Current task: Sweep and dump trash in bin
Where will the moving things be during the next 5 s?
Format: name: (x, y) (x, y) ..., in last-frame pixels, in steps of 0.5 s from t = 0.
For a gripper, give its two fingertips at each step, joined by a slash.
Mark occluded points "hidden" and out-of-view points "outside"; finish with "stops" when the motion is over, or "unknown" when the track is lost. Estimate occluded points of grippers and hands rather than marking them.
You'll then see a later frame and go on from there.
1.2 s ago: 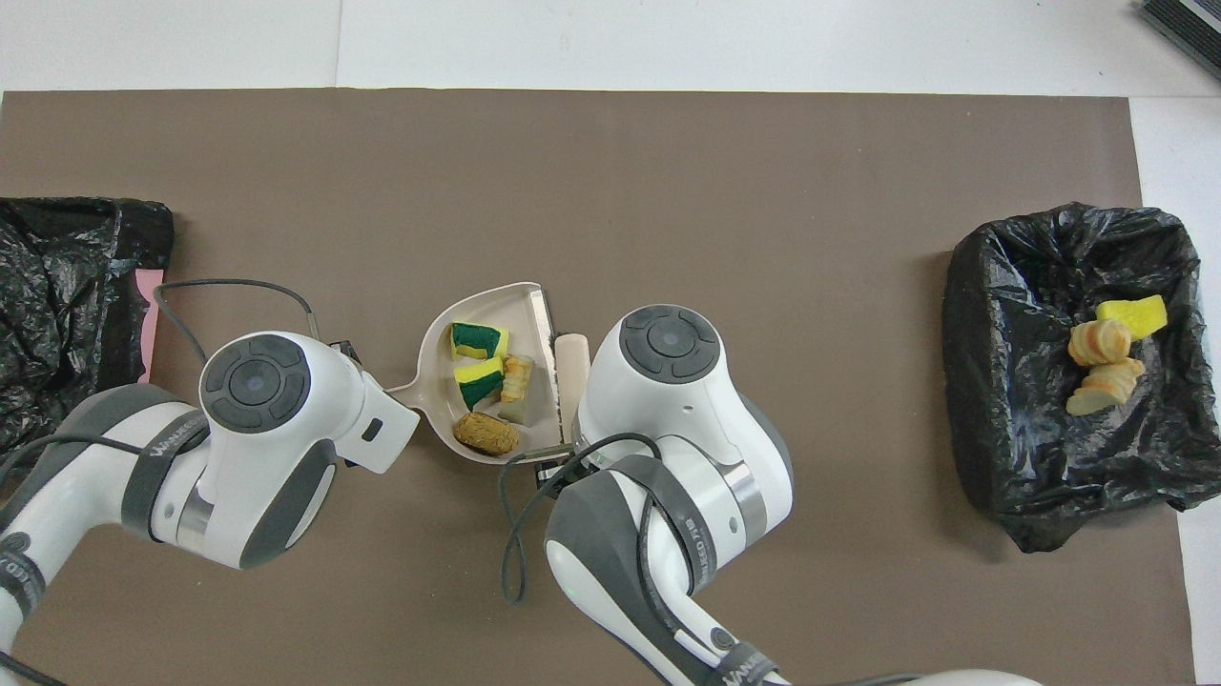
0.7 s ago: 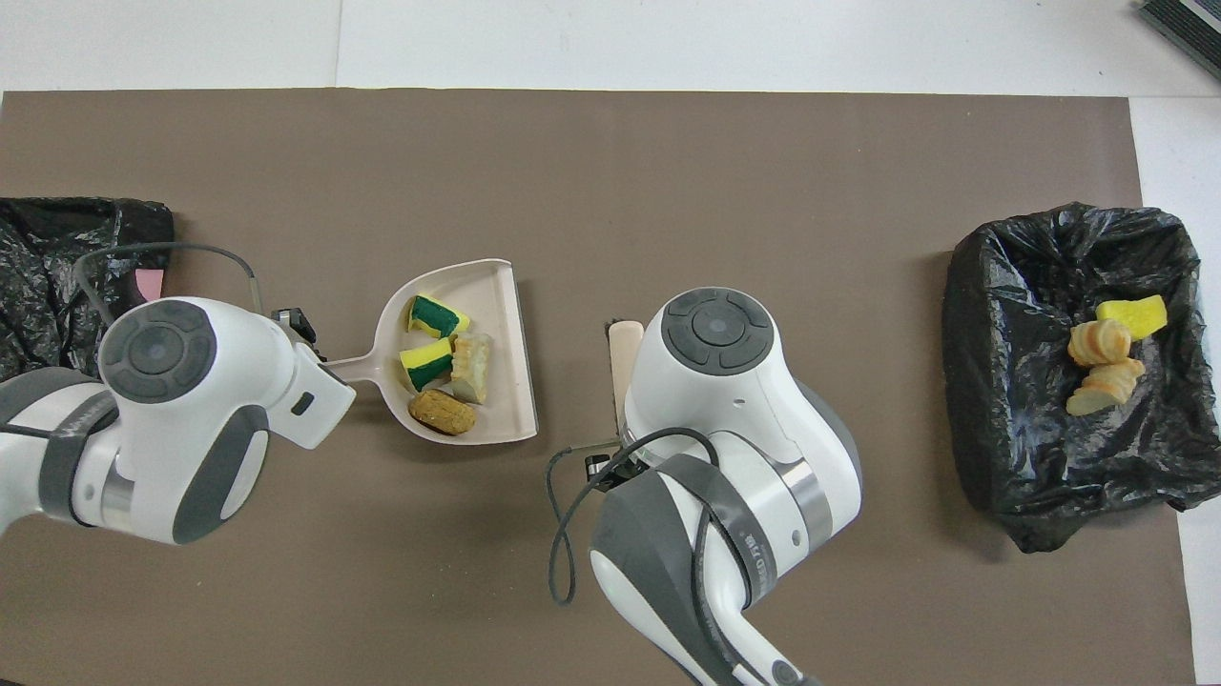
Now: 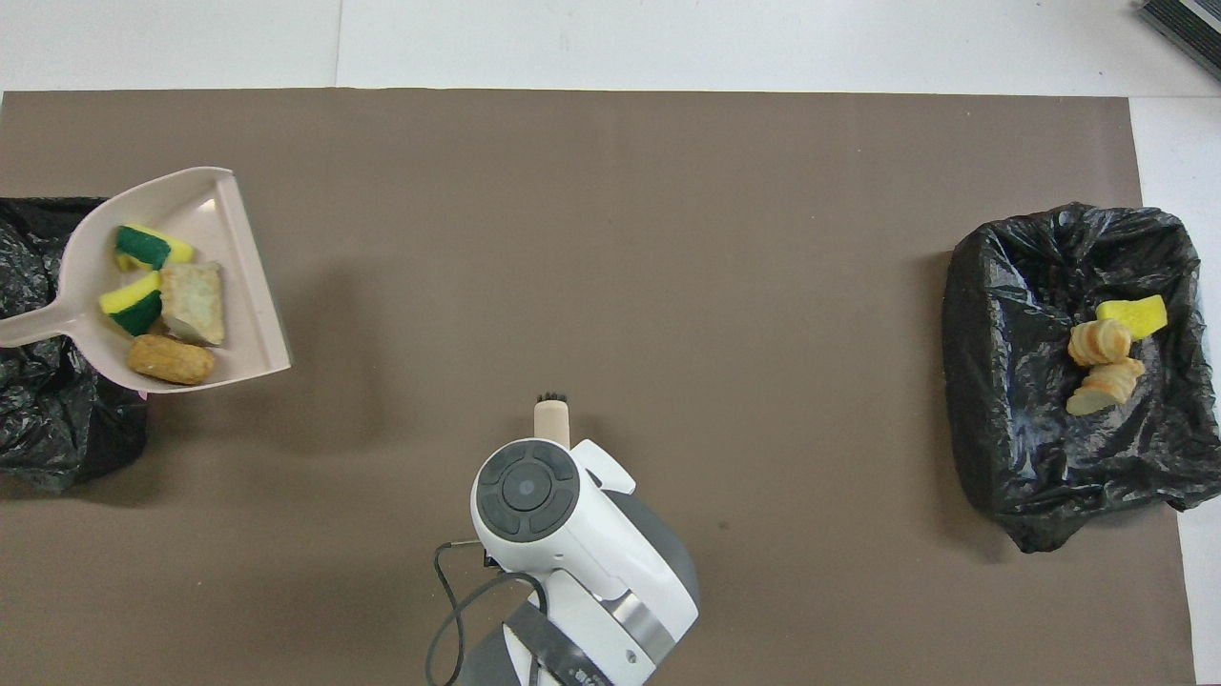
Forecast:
beige dustpan: (153, 284) (4, 288) hidden hidden hidden hidden (158, 246) (258, 229) (402, 209) (505, 197) (513, 203)
beige hand brush: (551, 516) (545, 536) (542, 539) (540, 545) hidden (540, 545) stops
pale bread chunk: (193, 303) (4, 309) hidden hidden (4, 332) (4, 332) hidden hidden hidden (4, 332) (4, 332)
golden brown bread roll: (170, 358) (0, 372) hidden hidden (9, 392) (8, 391) (8, 391) hidden hidden (8, 391) (8, 391)
robot's left gripper: outside outside outside outside outside outside outside (163, 332)/(138, 313) (406, 323)/(380, 315) (498, 284)/(473, 282) (513, 294)/(489, 293)
robot's right gripper: (566, 560)/(545, 561) (559, 568)/(539, 568) (561, 567)/(533, 568) (573, 551)/(499, 555) (625, 476)/(546, 483) (772, 372)/(690, 392) (923, 297)/(835, 313) (1044, 283)/(948, 289) (1102, 289)/(1001, 293) (1123, 314)/(1019, 316) (1106, 319)/(1005, 316)

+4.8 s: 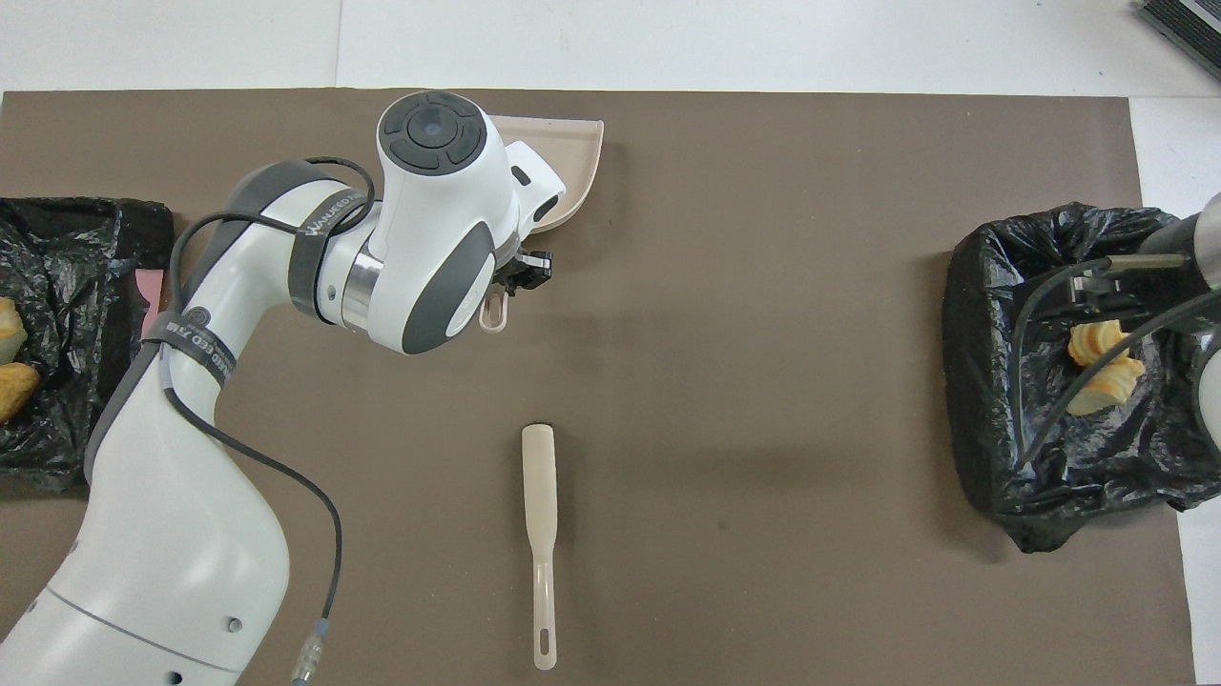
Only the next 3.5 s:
robot's left gripper: (508, 285)/(484, 284) (521, 301)/(498, 301) (539, 294)/(480, 295) (455, 250)/(371, 248) (193, 264)/(86, 253) (74, 334)/outside stops

